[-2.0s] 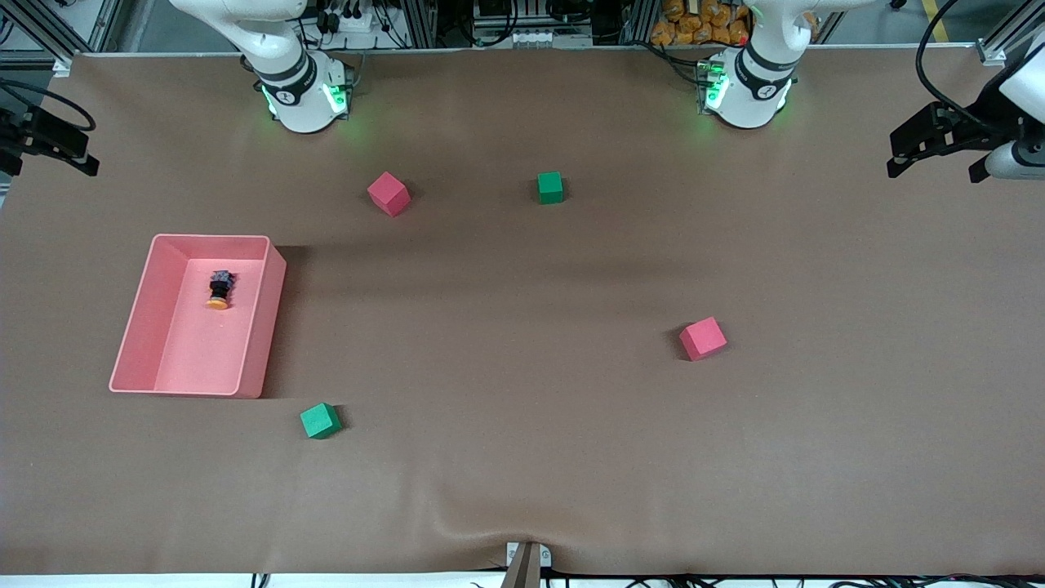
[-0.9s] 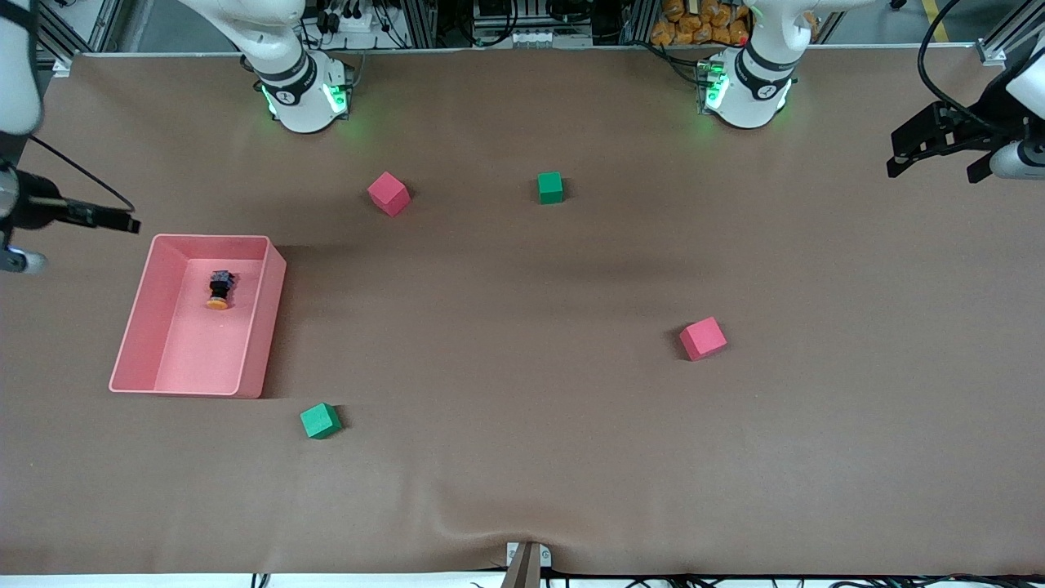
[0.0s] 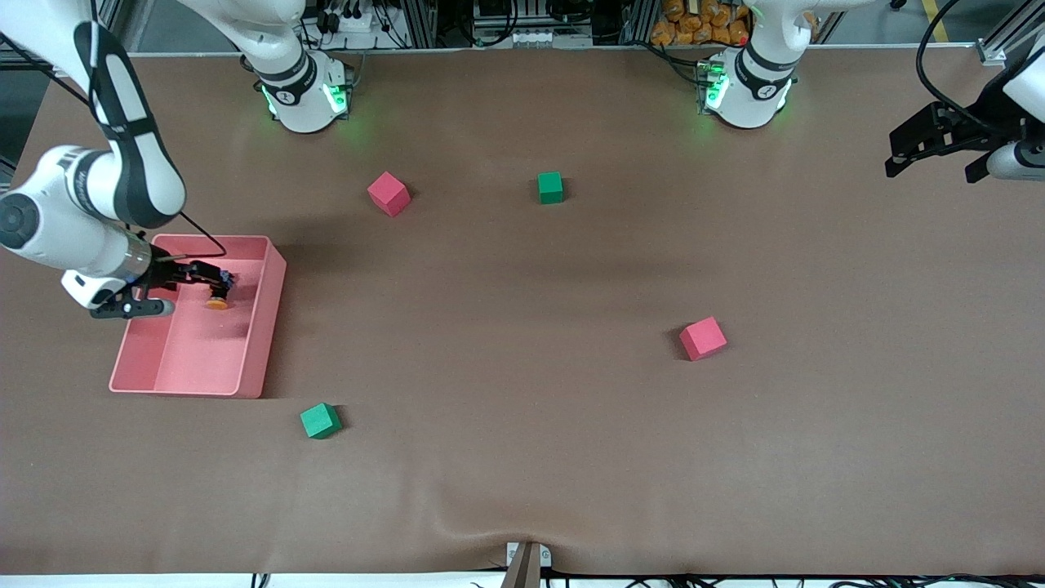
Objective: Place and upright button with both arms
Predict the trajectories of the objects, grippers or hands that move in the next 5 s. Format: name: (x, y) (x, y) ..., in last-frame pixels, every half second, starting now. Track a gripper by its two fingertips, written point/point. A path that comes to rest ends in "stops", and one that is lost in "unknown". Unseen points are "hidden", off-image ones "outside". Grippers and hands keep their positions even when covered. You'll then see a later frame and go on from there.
black push button with orange cap: (219, 289) (219, 289) (219, 289) (219, 290) (220, 291) (207, 291) (193, 287) (238, 292) (337, 308) (400, 325) hidden
robot's right gripper: (175, 285)/(218, 282) (183, 288)/(224, 286) (186, 289)/(226, 287) (198, 291)/(237, 290) (215, 291)/(233, 291) (205, 293)/(223, 293) (173, 284)/(193, 281) (223, 295)/(245, 289) (326, 312)/(348, 308) (425, 328)/(446, 327) (501, 301)/(520, 299)

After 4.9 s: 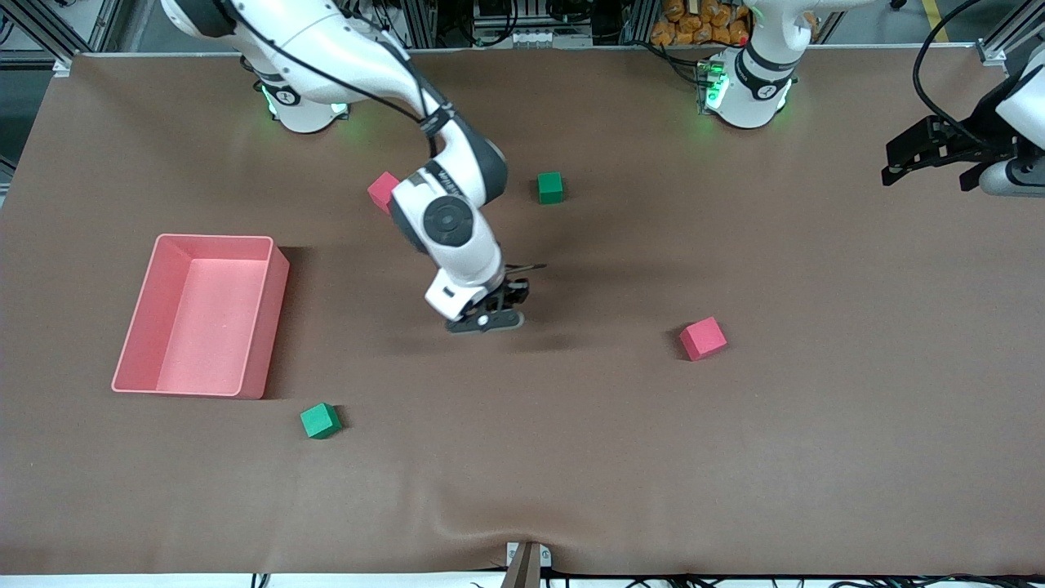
robot's left gripper: (886, 180)/(959, 184) (878, 181)/(950, 186) (869, 181)/(940, 186) (818, 196)/(882, 206) (738, 224)/(796, 231) (642, 247)/(696, 249) (571, 265)/(620, 263) (538, 288)/(584, 286) (516, 295)/(559, 295) (508, 300)/(547, 301) (517, 305)/(551, 307)
robot's right gripper: (487, 310)/(507, 307) (516, 303)/(534, 301) (511, 317)/(550, 314) (430, 298)/(481, 301) (300, 291)/(356, 286) (186, 260)/(242, 254) (97, 224)/(157, 218) outside/(61, 190) (1, 198)/(77, 194) (43, 199)/(113, 195) (51, 191)/(114, 190)

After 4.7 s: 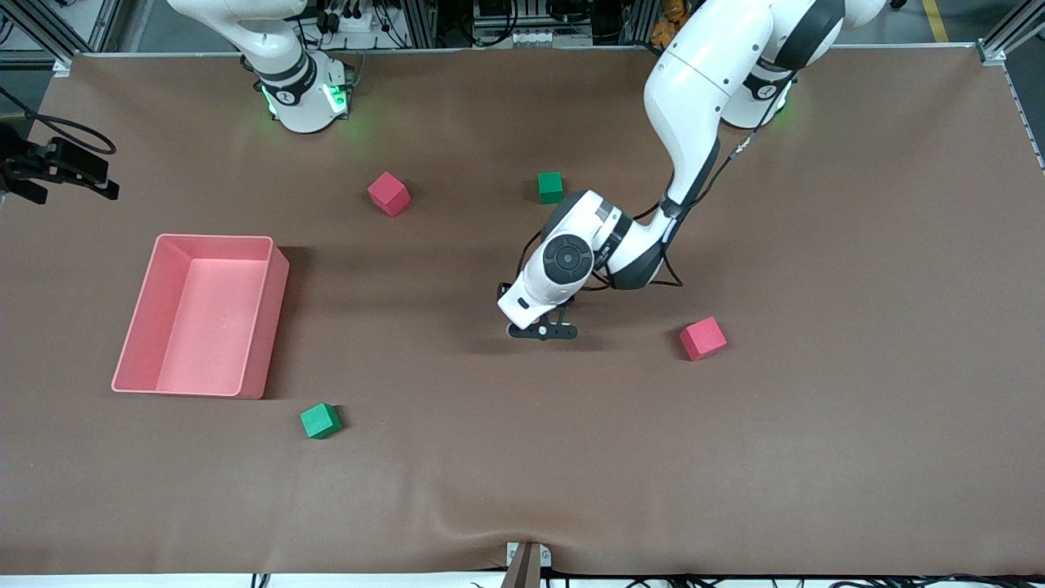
black push button with orange cap: hidden hidden hidden hidden hidden (534, 294) (536, 282) (540, 259) (539, 258) (532, 262) (525, 268)
robot's left gripper: (509, 300)/(546, 301) (518, 306)/(552, 308) (521, 306)/(551, 308) (526, 306)/(544, 307) (518, 308)/(536, 309) (516, 299)/(536, 296) (516, 283)/(534, 273) (521, 261)/(538, 249) (532, 268)/(548, 256) (513, 269)/(530, 259) (518, 278)/(535, 269)
robot's right gripper: (48, 197)/(114, 193) (52, 189)/(115, 190) (40, 187)/(103, 190) (34, 193)/(101, 196) (27, 191)/(92, 196) (26, 191)/(92, 196) (34, 192)/(99, 196) stops

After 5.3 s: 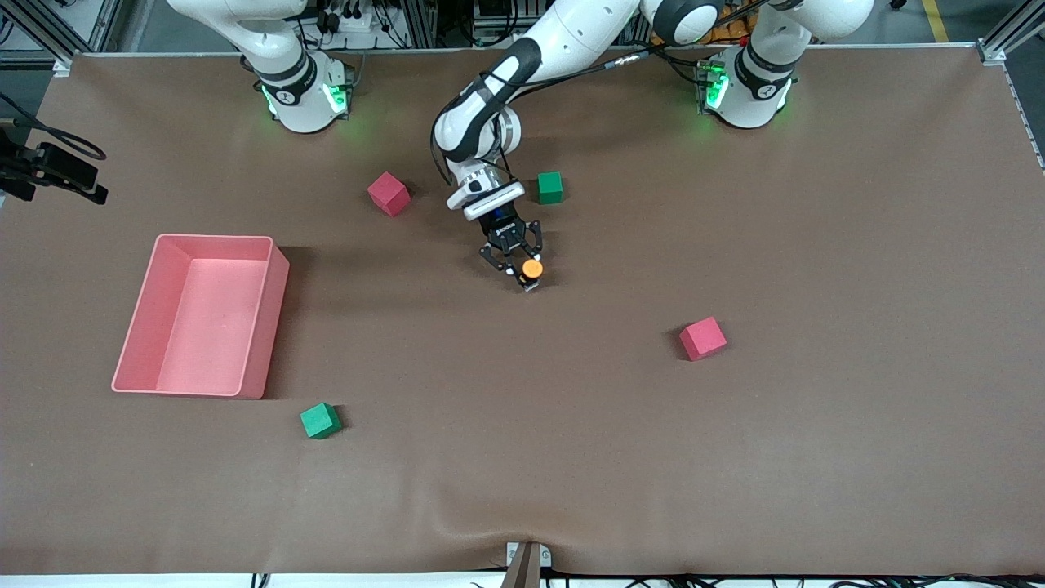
robot's left gripper: (523, 283)/(540, 275) (525, 285)/(541, 276) (528, 287)/(545, 278) (525, 287)/(547, 276) (512, 285)/(549, 267) (497, 258)/(533, 238) (492, 241)/(530, 218) (500, 253)/(544, 229) (534, 281)/(584, 257) (568, 295)/(623, 275) (630, 304)/(691, 287)

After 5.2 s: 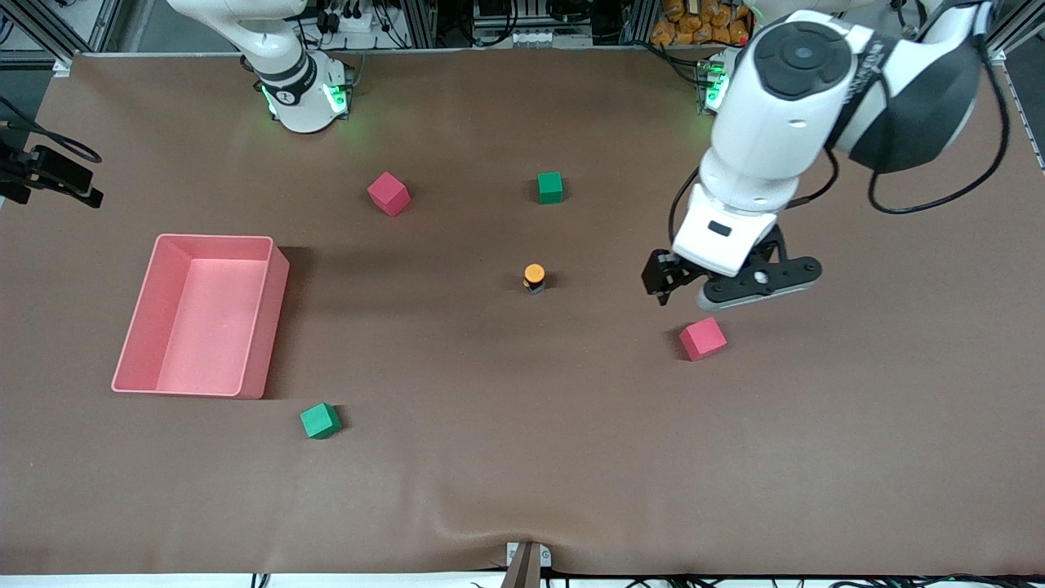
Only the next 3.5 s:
robot's left gripper: (661, 300)/(723, 285) (723, 273)/(786, 261) (790, 260)/(858, 251) (882, 217)/(953, 214) (913, 189)/(983, 187) (904, 194)/(972, 192) (912, 201)/(983, 203) (905, 206)/(975, 205)

